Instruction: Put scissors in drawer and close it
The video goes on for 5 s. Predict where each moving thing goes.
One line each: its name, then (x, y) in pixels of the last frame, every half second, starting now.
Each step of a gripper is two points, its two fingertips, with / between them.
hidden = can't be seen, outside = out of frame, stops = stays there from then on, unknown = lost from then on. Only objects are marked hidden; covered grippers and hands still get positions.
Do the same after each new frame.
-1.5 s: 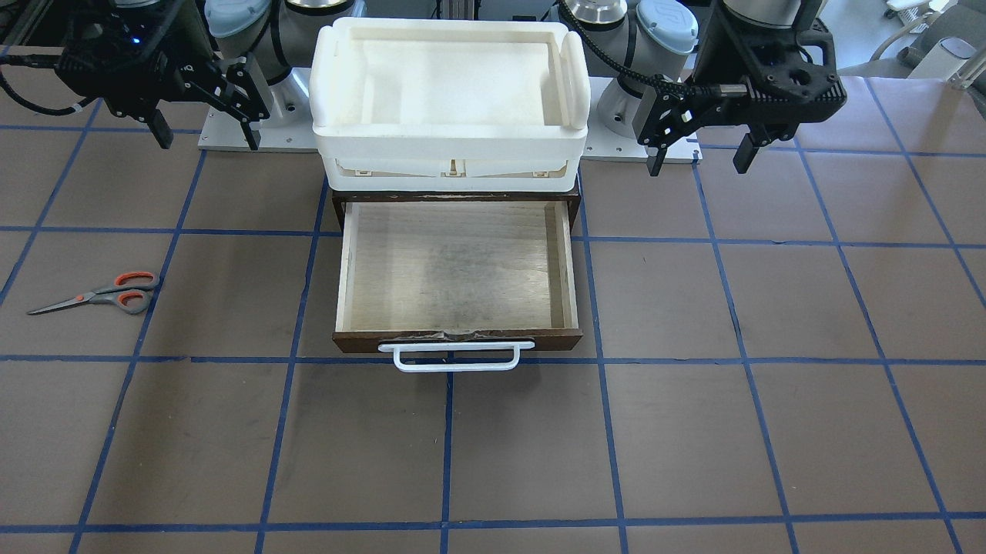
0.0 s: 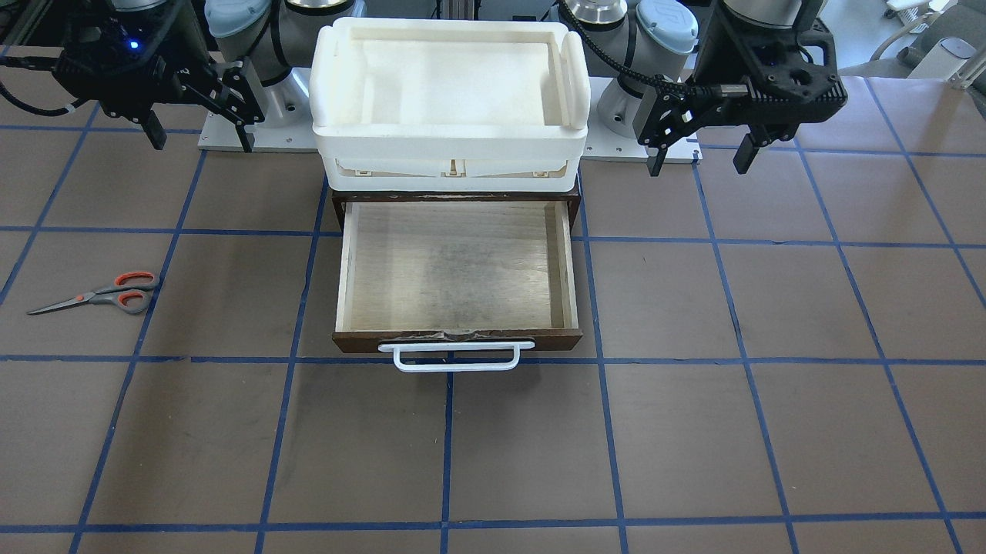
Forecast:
robot's right gripper: (230, 159)/(144, 162) (227, 161)/(141, 164) (221, 167)/(135, 173) (148, 177)/(62, 204) (75, 191)/(3, 242) (12, 227)/outside outside outside (35, 265)/(29, 325) (53, 273)/(55, 329) (67, 276)/(76, 328)

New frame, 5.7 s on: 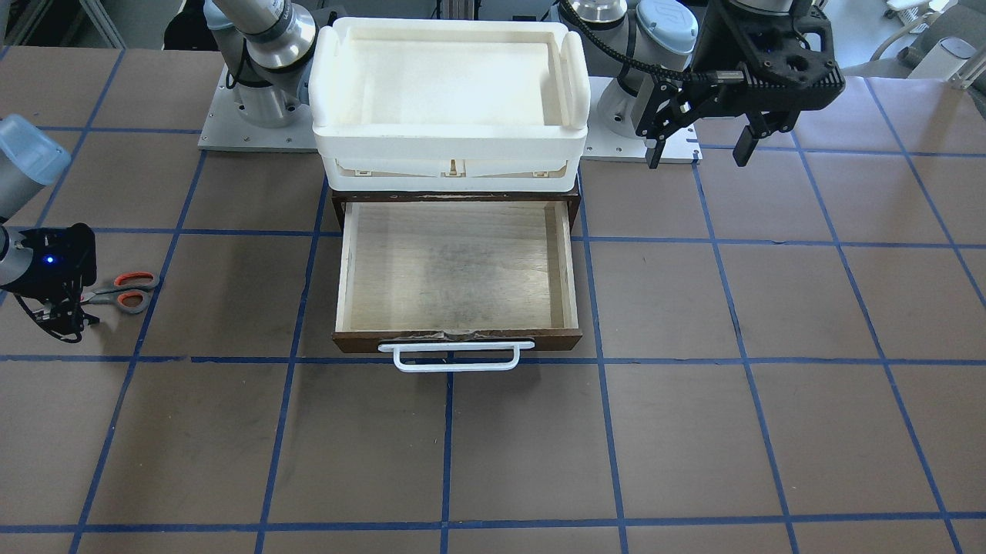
scissors with grey and orange handles: (103, 295) (102, 294) (99, 292) (88, 288) (76, 284) (102, 281) (172, 279) (268, 277) (357, 274) (418, 276) (438, 288)
robot's right gripper: (85, 268)/(95, 319) (90, 274)/(97, 308) (89, 283)/(93, 300) (63, 286)/(67, 304) (43, 291)/(47, 310) (70, 294)/(74, 315) (146, 283)/(147, 307) (255, 270)/(253, 294) (348, 254)/(346, 277) (413, 250)/(413, 272) (447, 255)/(448, 276)

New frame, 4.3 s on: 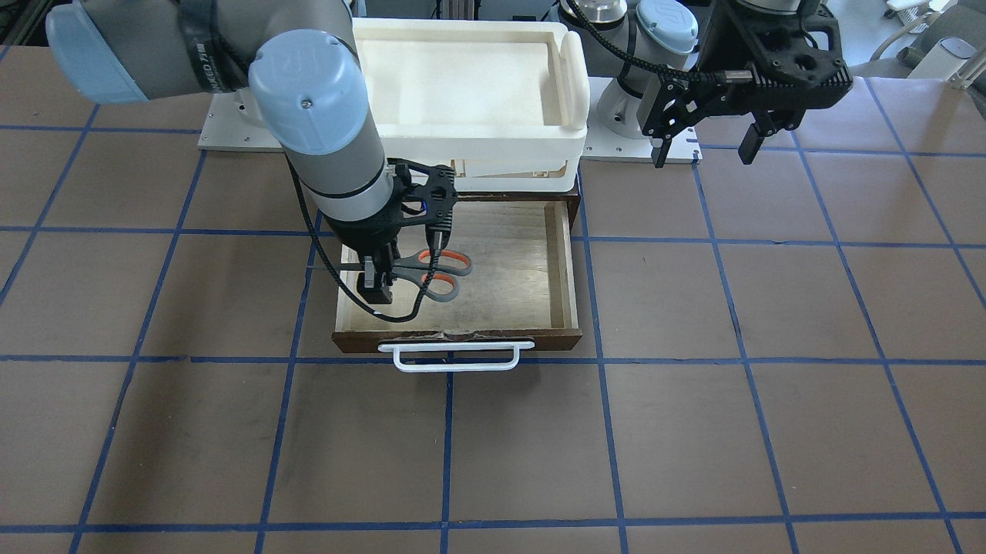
scissors with grey and orange handles: (411, 272) (432, 284) (452, 296) (461, 302) stops
robot's left gripper: (743, 149)/(660, 159) (743, 149)/(660, 159) (743, 148)/(660, 158) (742, 150)/(659, 160) (724, 170)/(644, 179) (658, 242)/(580, 246) (568, 321)/(495, 330) (521, 382)/(453, 395) (498, 406)/(433, 417) (498, 398)/(437, 408) (496, 388)/(437, 397)
robot's right gripper: (393, 253)/(393, 276) (440, 249)/(442, 271) (451, 256)/(453, 279) (440, 219)/(437, 282) (367, 237)/(318, 295) (258, 225)/(179, 256) (227, 212)/(145, 230) (212, 202)/(125, 209) (208, 193)/(119, 199) (217, 191)/(130, 198) (246, 179)/(159, 190)

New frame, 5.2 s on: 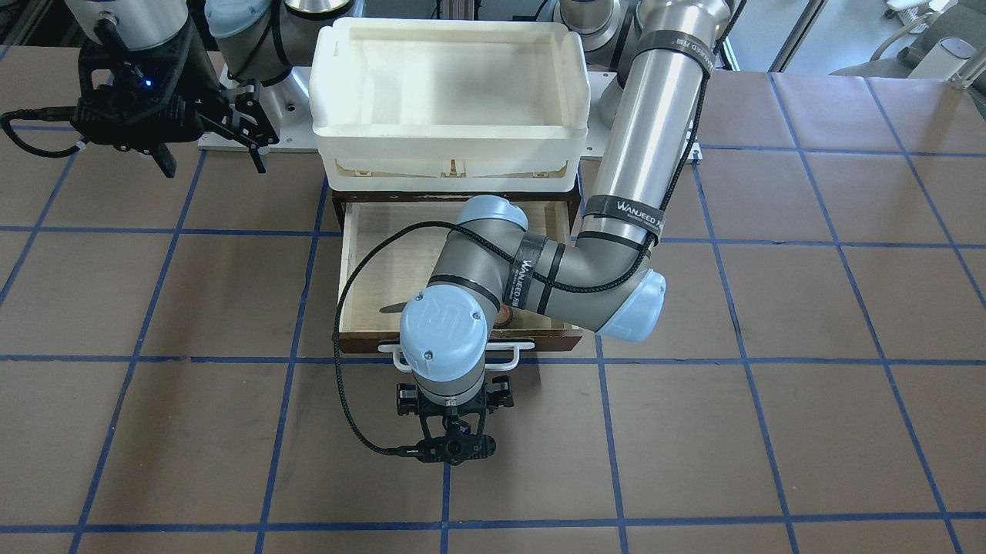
scissors with grey and orange handles: (461, 302) (461, 295) (461, 288) (461, 275) (461, 247) (461, 220) hidden hidden hidden hidden hidden
wooden drawer with white handle: (456, 277) (457, 271) (457, 266) (458, 258) (458, 244) (458, 230) (458, 222) stops
robot's left gripper: (493, 385)/(436, 393) (488, 373)/(431, 380) (483, 361)/(424, 367) (485, 342)/(425, 348) (489, 315)/(427, 321) (488, 283)/(427, 289) (492, 243)/(433, 247) (494, 230)/(435, 234) (514, 255)/(450, 258) (578, 229)/(506, 231) (622, 187)/(541, 189)
robot's right gripper: (245, 178)/(157, 189) (242, 169)/(154, 179) (243, 168)/(156, 178) (242, 166)/(154, 175) (241, 152)/(152, 163) stops

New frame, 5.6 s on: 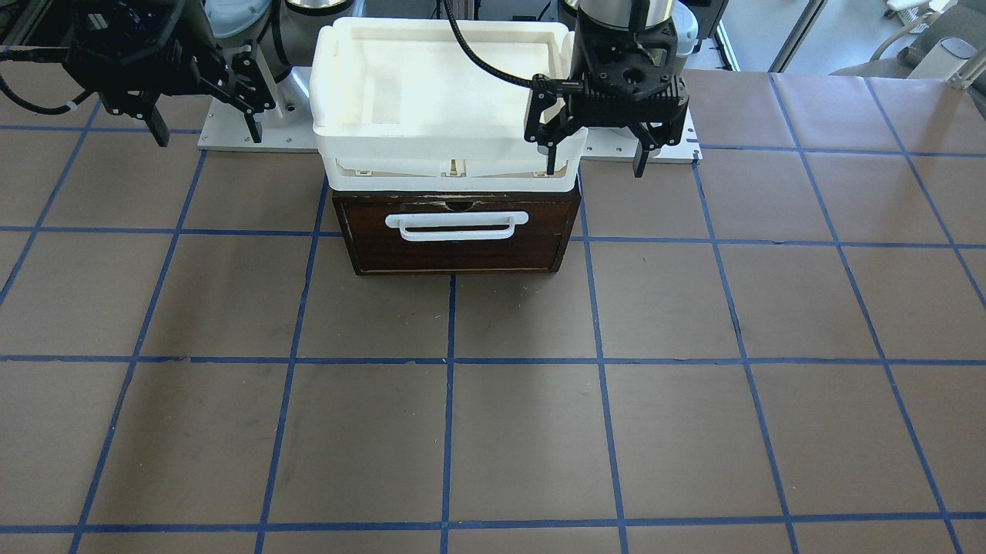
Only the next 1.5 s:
robot's left gripper: (677, 166)/(595, 175) (691, 157)/(614, 168) (682, 151)/(605, 160) (684, 146)/(607, 155)

